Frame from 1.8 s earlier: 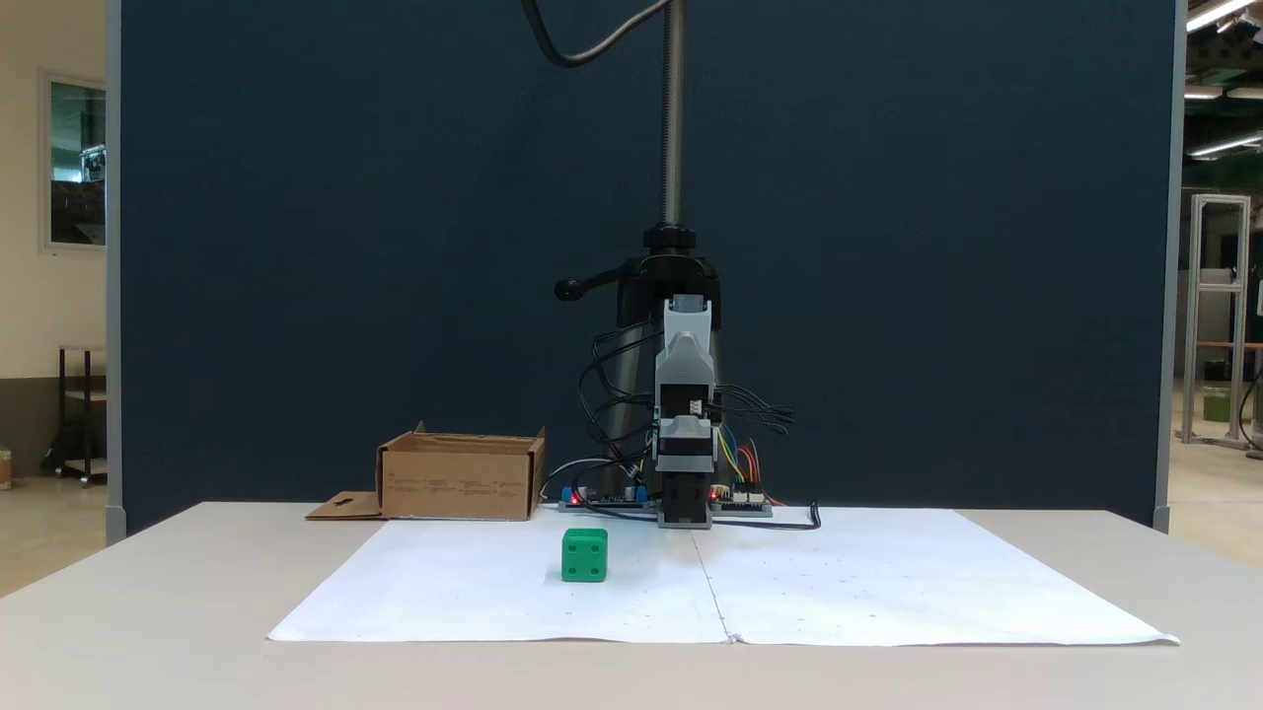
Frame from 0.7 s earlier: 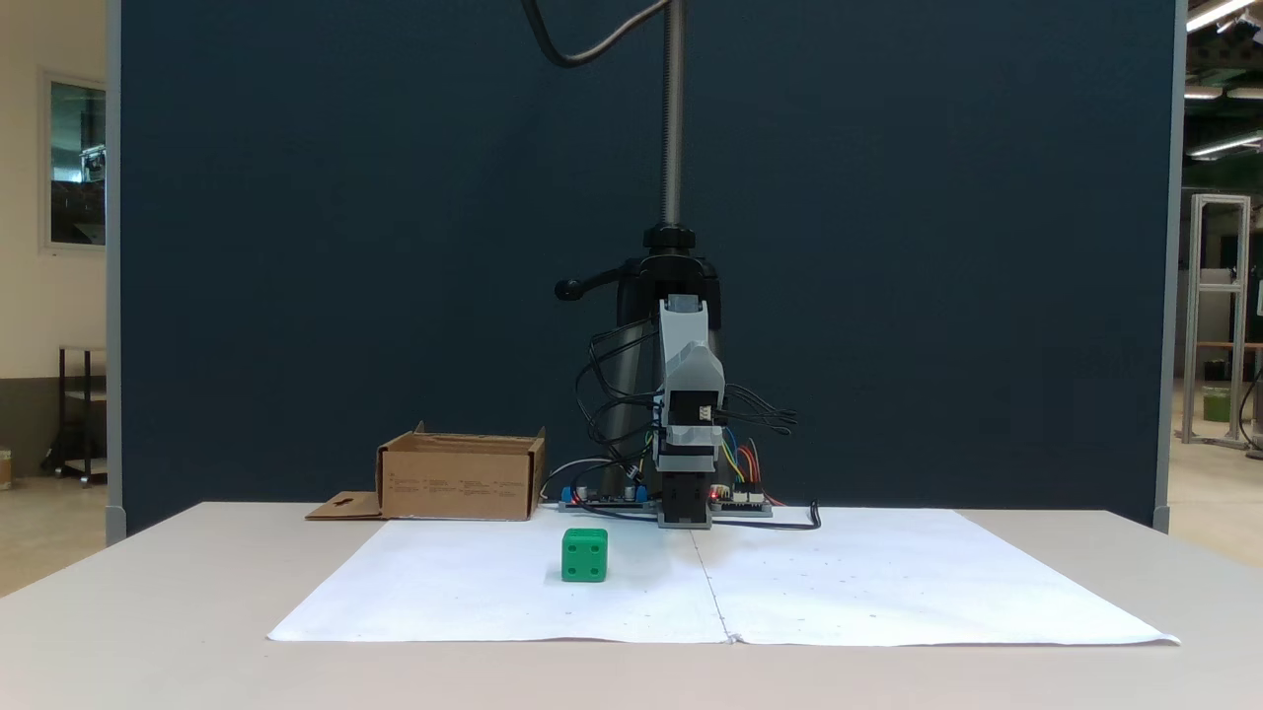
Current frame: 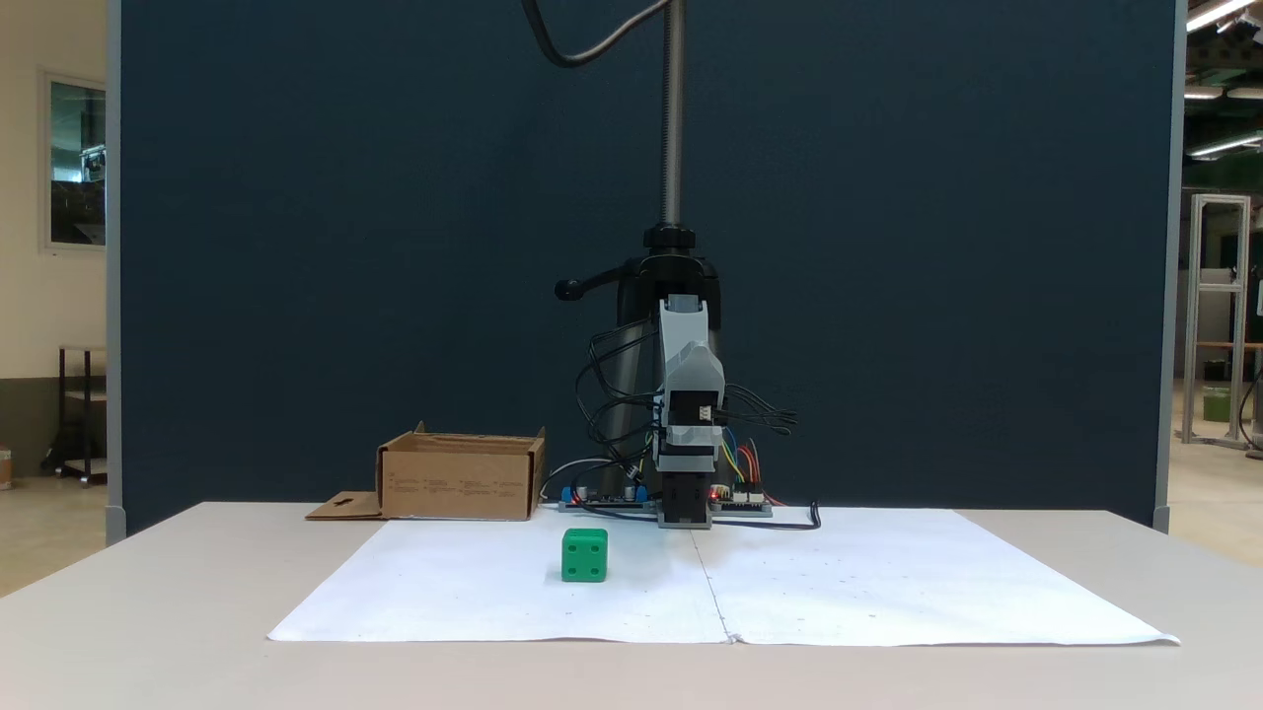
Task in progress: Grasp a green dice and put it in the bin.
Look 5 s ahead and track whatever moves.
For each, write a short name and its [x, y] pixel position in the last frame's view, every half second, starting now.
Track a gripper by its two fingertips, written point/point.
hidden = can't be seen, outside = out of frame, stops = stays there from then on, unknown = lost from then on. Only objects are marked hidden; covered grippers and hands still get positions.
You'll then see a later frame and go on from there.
gripper: [698, 282]/[702, 334] [699, 283]/[703, 334] [706, 319]/[707, 385] [696, 300]/[696, 362] [647, 401]/[656, 437] [598, 437]/[626, 468] [552, 491]/[599, 506] [519, 517]/[572, 527] [509, 531]/[565, 542] [506, 559]/[565, 566] [479, 565]/[542, 576]

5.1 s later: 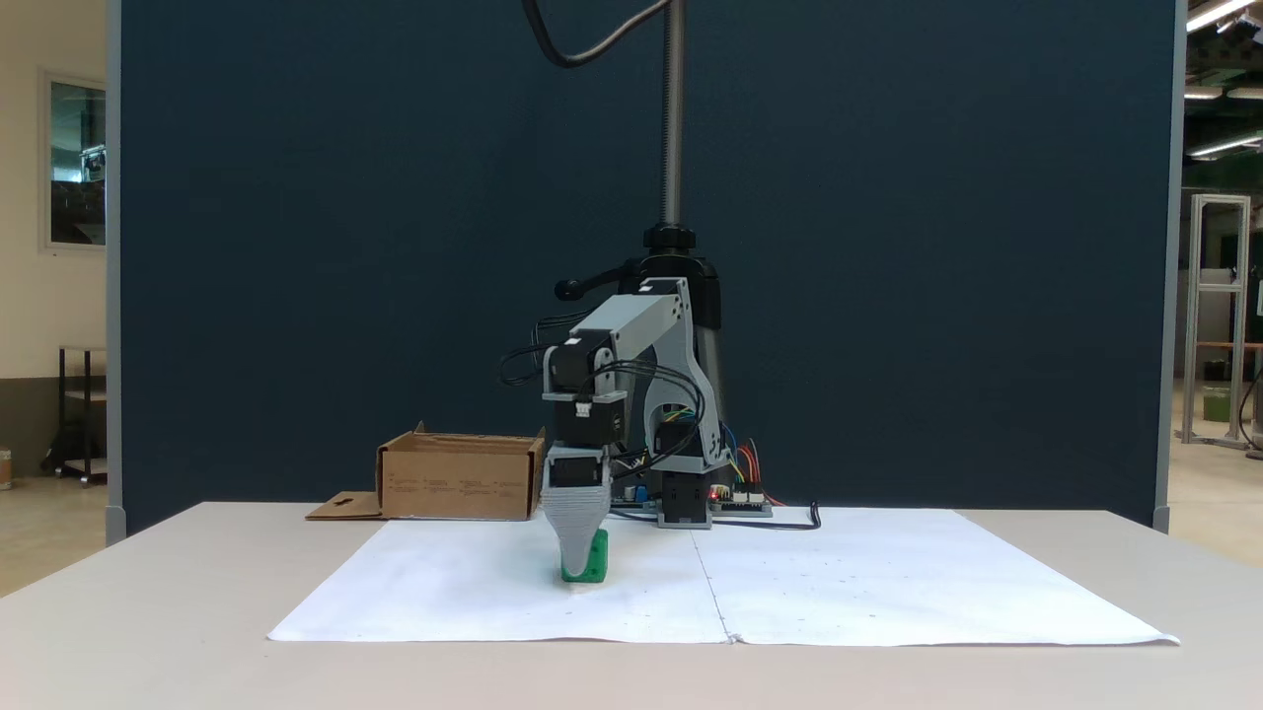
green dice: [584, 554] [584, 554] [584, 555] [569, 533] [503, 426] [451, 396] [470, 404] hidden hidden hidden hidden
gripper: [474, 567]/[537, 579] [473, 567]/[536, 579] [481, 584]/[533, 594] [483, 562]/[516, 572] [387, 344]/[406, 373] [385, 327]/[397, 350] [414, 381]/[428, 400] [389, 356]/[413, 395] [366, 232]/[380, 296] [651, 263]/[648, 334] [733, 298]/[726, 366]

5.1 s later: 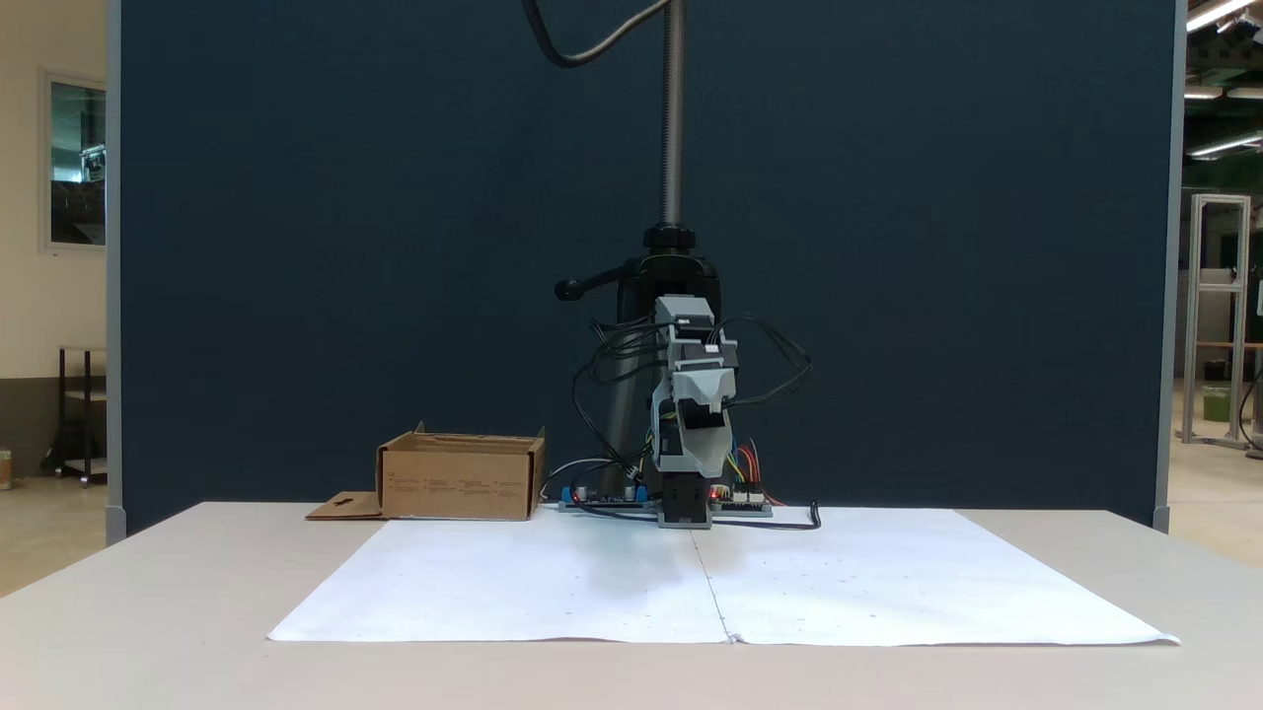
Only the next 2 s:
gripper: [730, 304]/[723, 373] [717, 363]/[716, 429] [702, 340]/[710, 404] [695, 299]/[704, 355] [689, 271]/[697, 319]

